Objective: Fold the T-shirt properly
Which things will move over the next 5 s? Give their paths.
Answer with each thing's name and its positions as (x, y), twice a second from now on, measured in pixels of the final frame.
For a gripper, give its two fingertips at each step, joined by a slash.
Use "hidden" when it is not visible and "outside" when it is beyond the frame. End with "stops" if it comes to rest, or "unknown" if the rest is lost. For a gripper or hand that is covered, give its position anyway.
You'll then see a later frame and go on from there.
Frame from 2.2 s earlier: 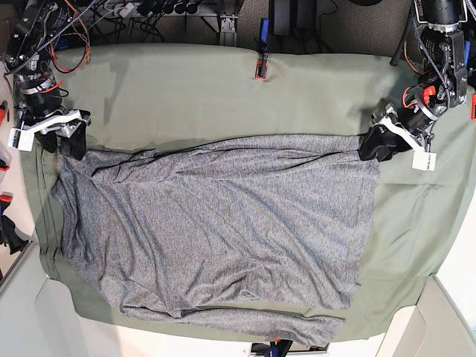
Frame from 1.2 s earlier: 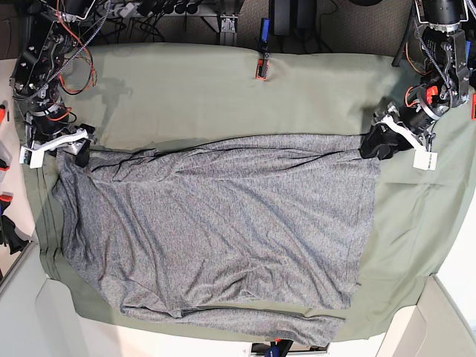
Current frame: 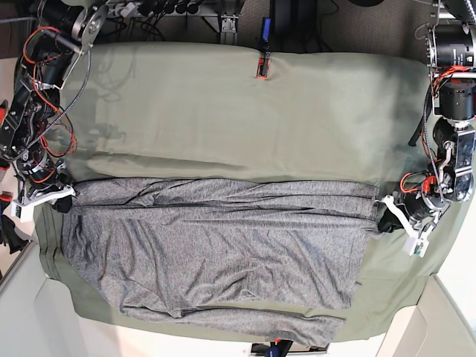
grey long-sleeved T-shirt: (219, 249) (219, 250) (219, 250) (219, 250) (221, 251) (223, 253) (229, 256) (239, 218) (249, 182) (244, 176) (244, 176)
robot's left gripper: (385, 228)/(383, 227) (387, 228)/(370, 226) (393, 209)/(379, 207) (375, 184)/(361, 186) (373, 201)/(358, 205) (363, 206)/(361, 206) (405, 217)/(403, 217) (435, 182)/(434, 182) (445, 124)/(444, 124) (436, 113)/(425, 111) (457, 151)/(444, 149)
robot's right gripper: (61, 216)/(60, 215) (66, 228)/(50, 216) (65, 212)/(49, 201) (72, 194)/(56, 182) (80, 212)/(65, 198) (87, 209)/(85, 208) (89, 219)/(88, 219) (84, 166)/(83, 166) (84, 111)/(82, 111) (79, 110)/(68, 108) (40, 153)/(25, 150)

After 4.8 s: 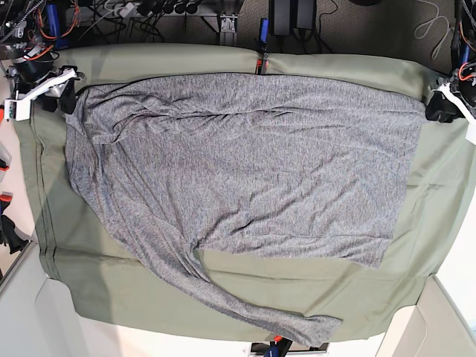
grey long-sleeved T-shirt: (244, 176) (244, 176) (244, 176) (244, 176) (244, 176) (244, 176) (243, 170) (239, 152) (237, 144) stops
robot's left gripper: (443, 123)/(430, 121) (445, 177)/(430, 174) (435, 217)/(418, 218) (412, 238)/(395, 243) (388, 239)/(371, 244) (372, 243)/(370, 243) (404, 242)/(403, 242) (422, 206)/(421, 205) (404, 170)/(399, 169) stops
robot's right gripper: (61, 122)/(46, 119) (42, 201)/(28, 196) (83, 214)/(66, 206) (95, 215)/(78, 208) (97, 218)/(80, 210) (100, 217)/(99, 217) (85, 220)/(84, 219) (65, 174)/(64, 174) (68, 167)/(52, 164) (83, 219)/(66, 215) (174, 244)/(153, 248)

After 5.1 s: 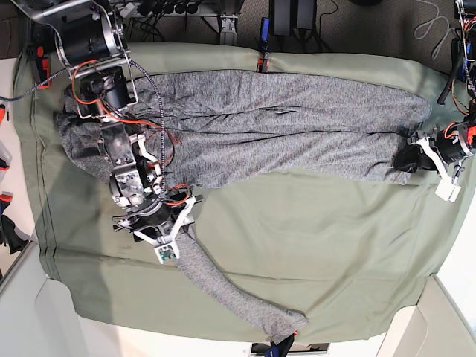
grey long-sleeved T-shirt: (237, 144) (238, 142) (238, 141) (239, 139) (239, 139) (241, 138) (243, 136) stops
robot's left gripper: (405, 170)/(398, 169) (405, 170)/(398, 168) (403, 178)/(396, 176) (407, 180)/(397, 177) (407, 178)/(397, 175) (407, 178)/(397, 174) (407, 179)/(397, 175) (406, 179)/(396, 176) (409, 228)/(392, 220) (314, 239)/(295, 225) (302, 239)/(282, 230)
robot's right gripper: (179, 242)/(158, 247) (180, 238)/(180, 238) (205, 225)/(204, 226) (223, 198)/(193, 209) (248, 258)/(219, 265) (238, 238)/(211, 244) (261, 225)/(261, 225) (320, 188)/(307, 198) (252, 227)/(221, 239) (136, 180)/(107, 183) (113, 162)/(87, 161)

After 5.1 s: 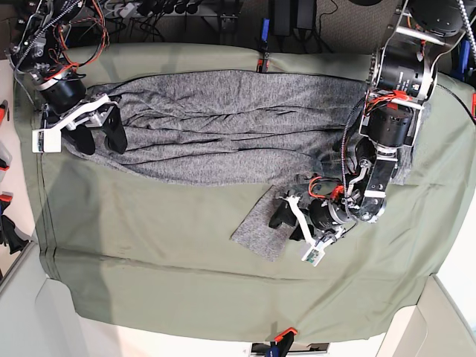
robot's left gripper: (292, 237)/(273, 226) (287, 238)/(286, 238) (353, 205)/(352, 204) (400, 142)/(394, 139) (448, 155)/(429, 154) (444, 118)/(434, 124) (442, 134)/(431, 139) (420, 135)/(406, 138) (407, 147)/(393, 148) (386, 143)/(382, 143) (398, 170)/(395, 169)

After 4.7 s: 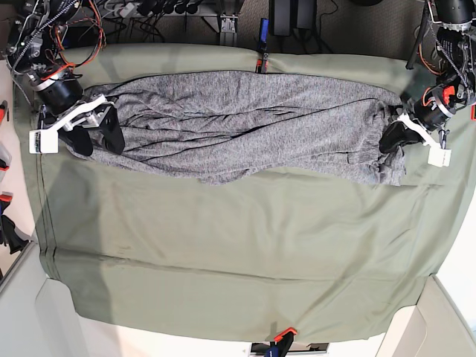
grey long-sleeved T-shirt: (240, 126) (257, 132) (266, 135) (249, 131) stops
robot's left gripper: (386, 149)/(384, 149) (425, 177)/(422, 176) (419, 199)/(415, 198) (315, 146)/(312, 144) (305, 152)/(282, 135) (288, 147)/(266, 129) (288, 146)/(266, 127) (292, 145)/(270, 127) stops
robot's right gripper: (112, 162)/(86, 162) (111, 164)/(85, 164) (111, 164)/(85, 163) (110, 164)/(85, 164) (88, 168)/(62, 166) (117, 145)/(91, 144) (105, 159)/(78, 156) (117, 148)/(91, 148) (110, 151)/(110, 151) (112, 128)/(111, 128) (107, 144)/(107, 144)

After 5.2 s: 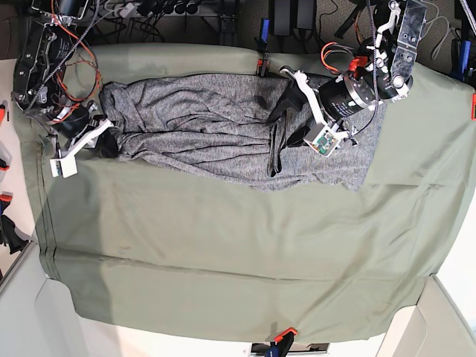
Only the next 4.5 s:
grey long-sleeved T-shirt: (249, 131) (249, 131) (249, 131) (249, 131) (249, 131) (250, 131) (262, 132) (288, 134) (305, 135) (309, 132)
robot's left gripper: (292, 146)/(270, 127) (292, 145)/(270, 127) (300, 143)/(279, 123) (300, 143)/(278, 123) (300, 143)/(278, 123) (300, 143)/(279, 123) (336, 163)/(314, 145) (392, 163)/(370, 146) (428, 149)/(406, 136) (430, 149)/(408, 136)
robot's right gripper: (109, 165)/(109, 165) (102, 206)/(102, 206) (84, 139)/(84, 139) (109, 135)/(92, 132) (117, 133)/(104, 131) (111, 135)/(110, 135) (145, 159)/(144, 160) (309, 176)/(308, 177) (376, 138)/(376, 139) (392, 119)/(386, 131)

